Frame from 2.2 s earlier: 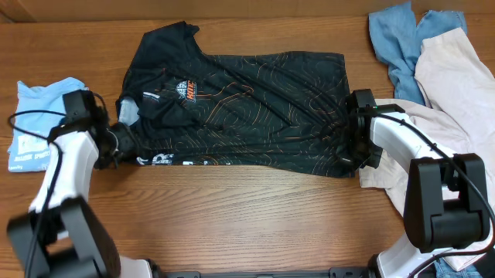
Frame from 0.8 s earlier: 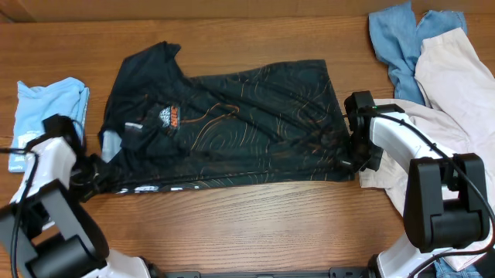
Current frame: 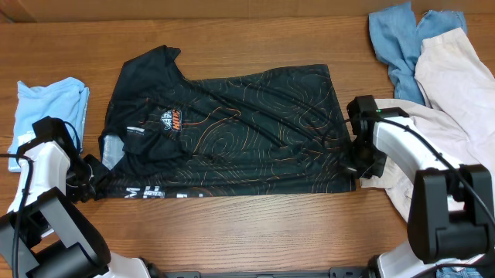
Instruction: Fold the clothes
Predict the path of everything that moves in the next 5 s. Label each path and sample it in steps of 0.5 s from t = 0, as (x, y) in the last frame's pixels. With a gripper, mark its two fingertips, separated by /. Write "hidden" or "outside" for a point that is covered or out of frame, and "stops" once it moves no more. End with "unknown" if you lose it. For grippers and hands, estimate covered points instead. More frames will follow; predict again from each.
robot's left gripper: (94, 196)/(102, 188) (96, 182)/(105, 174) (92, 117)/(127, 100) (101, 79)/(130, 65) (114, 77)/(139, 67) (139, 85)/(139, 84) (129, 89)/(129, 89) (130, 94)/(130, 94) stops
robot's right gripper: (351, 173)/(359, 175) (350, 159)/(366, 163) (335, 119)/(361, 122) (335, 125)/(361, 128) (335, 128)/(361, 130) (336, 109)/(356, 111) (313, 85)/(338, 85) (310, 74)/(335, 71) (310, 69)/(326, 68) (318, 69)/(318, 69) (329, 68)/(329, 68)

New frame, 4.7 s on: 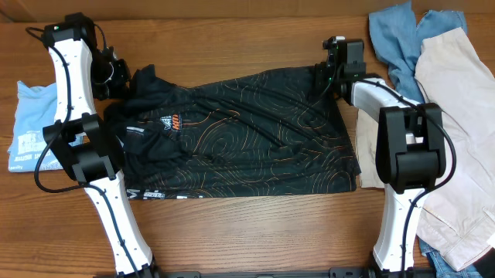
black patterned jersey: (230, 138) (231, 141) (228, 142) (233, 152) (237, 159) stops
robot's left gripper: (130, 96)/(131, 96) (129, 98)/(129, 98) (117, 86)/(117, 86) (124, 122)/(124, 122) (120, 149)/(121, 149) (123, 164)/(123, 164) (123, 163)/(123, 163) (123, 163)/(123, 163) (122, 162)/(123, 162) (122, 162)/(123, 162) (111, 163)/(133, 156)
robot's right gripper: (320, 72)/(320, 72) (335, 64)/(335, 64) (351, 95)/(351, 95) (365, 107)/(365, 107) (364, 127)/(364, 127) (361, 161)/(361, 161) (360, 181)/(360, 181) (356, 190)/(356, 190) (347, 146)/(347, 146) (340, 143)/(354, 147) (333, 146)/(363, 151)

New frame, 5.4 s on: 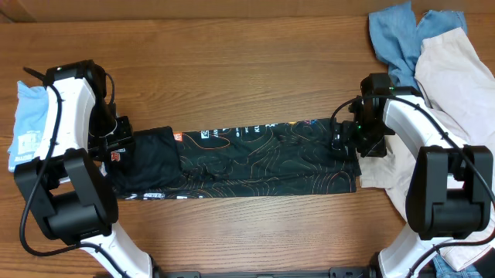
black patterned jersey: (234, 161) (234, 161) (234, 161) (240, 158) (244, 156) (232, 158) (220, 160) stops
robot's right gripper: (332, 150)/(362, 154) (330, 153)/(356, 157) (332, 157)/(347, 159) (347, 155)/(347, 155) (344, 131)/(345, 131) (274, 144)/(274, 143) (257, 152)/(257, 152) (232, 164)/(247, 157) (249, 153)/(265, 147) (251, 147)/(265, 143) (250, 139)/(250, 139)

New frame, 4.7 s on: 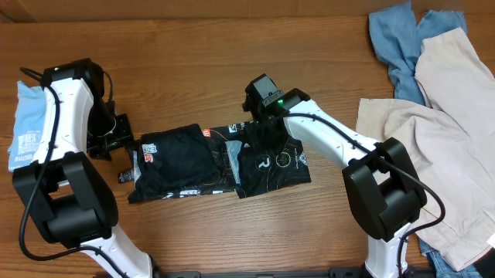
robot's right gripper: (255, 145)/(258, 144) (235, 140)/(242, 137) (251, 160)/(260, 157) (238, 176)/(249, 168) (240, 168)/(250, 162) (237, 168)/(247, 162) (244, 166)/(244, 166) (240, 152)/(240, 151) (242, 142)/(242, 142) (248, 135)/(248, 135) (253, 153)/(253, 153)

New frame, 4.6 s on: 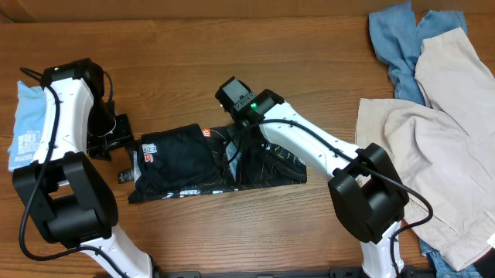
black patterned jersey: (217, 158) (217, 158) (217, 158) (217, 158) (217, 158) (217, 158) (213, 159) (199, 159) (185, 160) stops
robot's left gripper: (112, 160)/(132, 153) (112, 160)/(132, 153) (112, 160)/(132, 153) (111, 162)/(134, 154) (115, 170)/(143, 160) (135, 186)/(156, 177) (140, 177)/(140, 177) (85, 146)/(87, 145) (154, 136)/(156, 136) (178, 146)/(181, 146) (183, 150)/(185, 150)
robot's right gripper: (250, 140)/(250, 140) (252, 155)/(252, 155) (238, 165)/(242, 163) (249, 154)/(256, 150) (284, 117)/(302, 113) (288, 115)/(305, 112) (295, 111)/(312, 109) (323, 105)/(341, 106) stops

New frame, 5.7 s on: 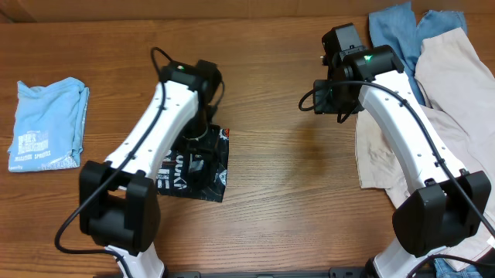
black patterned jersey: (185, 161) (184, 159) (183, 158) (183, 158) (183, 158) (183, 158) (183, 158) (183, 158) (186, 158) (190, 157) (194, 157)
robot's left gripper: (187, 157)/(204, 160) (151, 146)/(168, 142) (146, 164)/(161, 159) (147, 168)/(163, 162) stops
robot's right gripper: (318, 108)/(335, 107) (236, 129)/(248, 122) (199, 146)/(211, 139) (214, 146)/(215, 145) (232, 140)/(238, 137) (227, 141)/(236, 137) (185, 175)/(192, 168) (191, 181)/(195, 177) (230, 165)/(230, 165) (232, 168)/(239, 165) (204, 153)/(213, 146)

